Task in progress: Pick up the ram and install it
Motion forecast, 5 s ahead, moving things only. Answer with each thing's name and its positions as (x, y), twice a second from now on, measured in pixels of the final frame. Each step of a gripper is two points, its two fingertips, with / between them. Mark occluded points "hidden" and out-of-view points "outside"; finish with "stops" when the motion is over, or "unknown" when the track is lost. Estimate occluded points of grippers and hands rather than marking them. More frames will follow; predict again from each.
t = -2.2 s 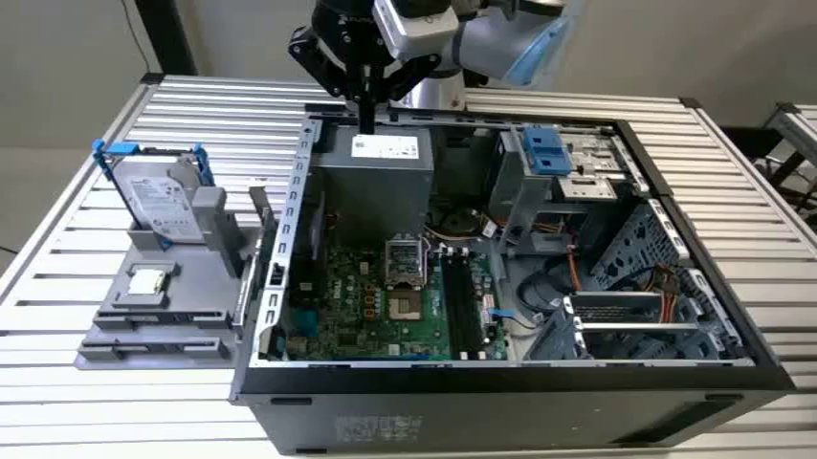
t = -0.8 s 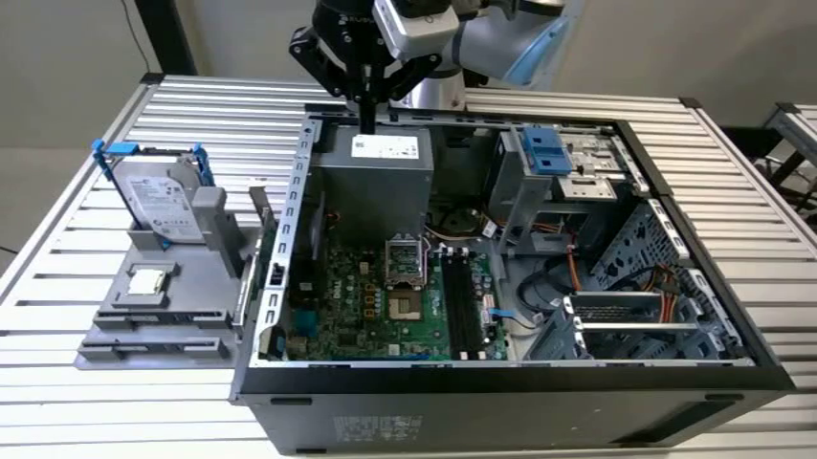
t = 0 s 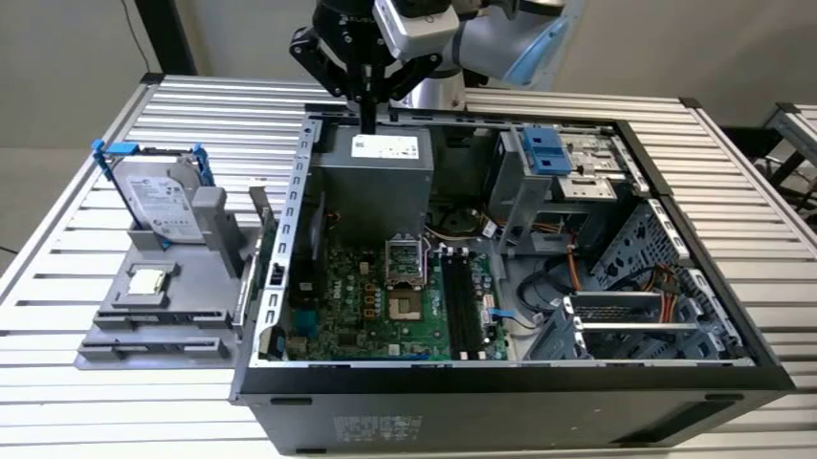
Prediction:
gripper: (370, 129)/(370, 129) (371, 129)/(371, 129) (371, 129)/(371, 129) (369, 129)/(369, 129) (364, 129)/(364, 129) (356, 129)/(356, 129) (348, 129)/(348, 129) (339, 128)/(339, 128) (330, 128)/(330, 128) (321, 128)/(321, 128) (310, 127)/(310, 127)

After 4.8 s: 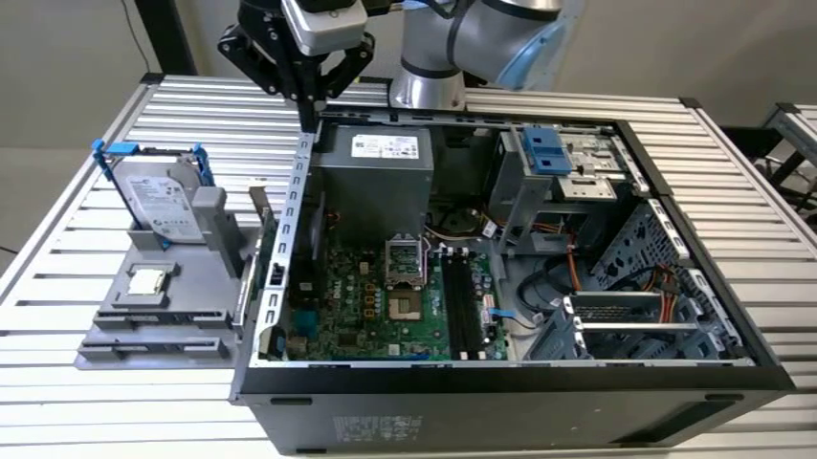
gripper: (314, 128)/(314, 128) (303, 127)/(303, 127) (293, 127)/(293, 127) (281, 126)/(281, 126) (272, 125)/(272, 125) (263, 124)/(263, 124) (253, 123)/(253, 123) (243, 122)/(243, 122) (234, 120)/(234, 120) (225, 119)/(225, 119) (217, 118)/(217, 118)

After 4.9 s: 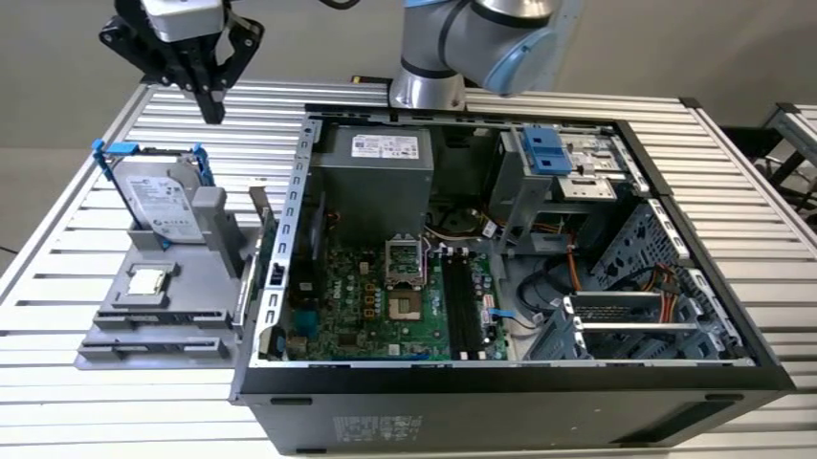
gripper: (219, 118)/(219, 118) (210, 117)/(210, 117) (201, 116)/(201, 116) (191, 114)/(191, 114) (181, 113)/(181, 113) (171, 112)/(171, 112) (160, 111)/(160, 111) (149, 110)/(149, 110) (138, 109)/(138, 109) (128, 109)/(128, 109) (119, 108)/(119, 108)

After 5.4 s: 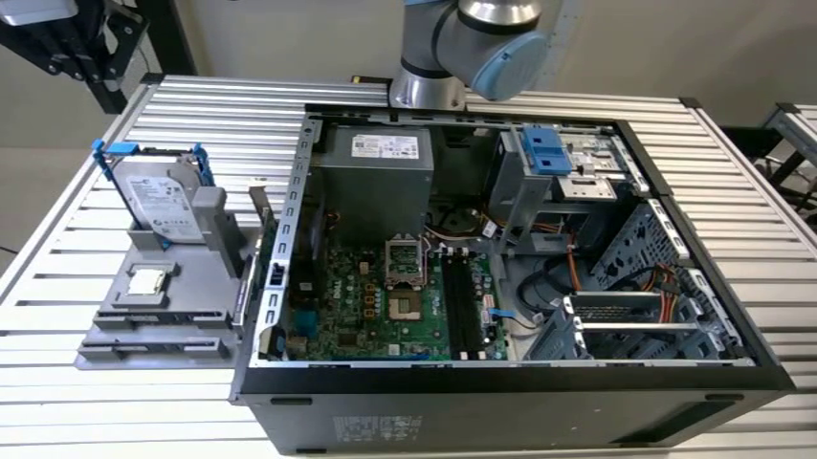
gripper: (119, 108)/(119, 108) (118, 109)/(118, 109) (115, 114)/(115, 114) (110, 119)/(110, 119) (106, 123)/(106, 123) (103, 128)/(103, 128) (100, 132)/(100, 132) (97, 136)/(97, 136) (94, 140)/(94, 140) (92, 144)/(92, 144) (90, 148)/(90, 148)

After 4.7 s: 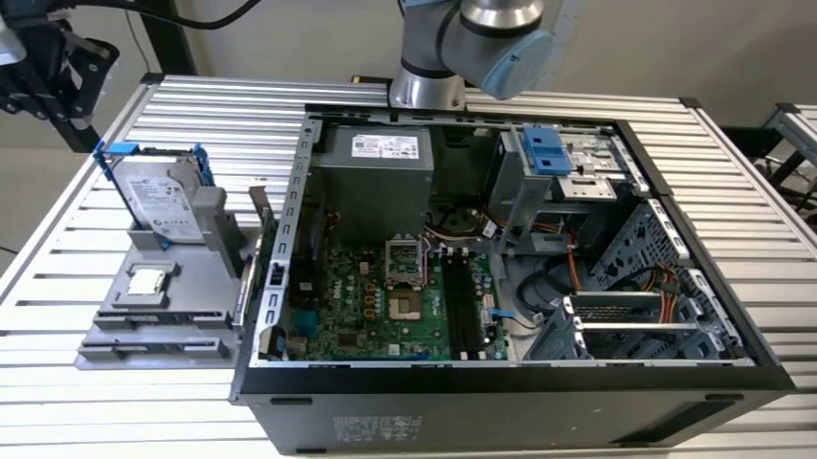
gripper: (91, 146)/(91, 146) (88, 150)/(88, 150) (86, 154)/(86, 154) (83, 158)/(83, 158) (80, 163)/(80, 163) (77, 169)/(77, 169) (73, 174)/(73, 174) (70, 180)/(70, 180) (67, 184)/(67, 184) (65, 189)/(65, 189) (63, 193)/(63, 193)

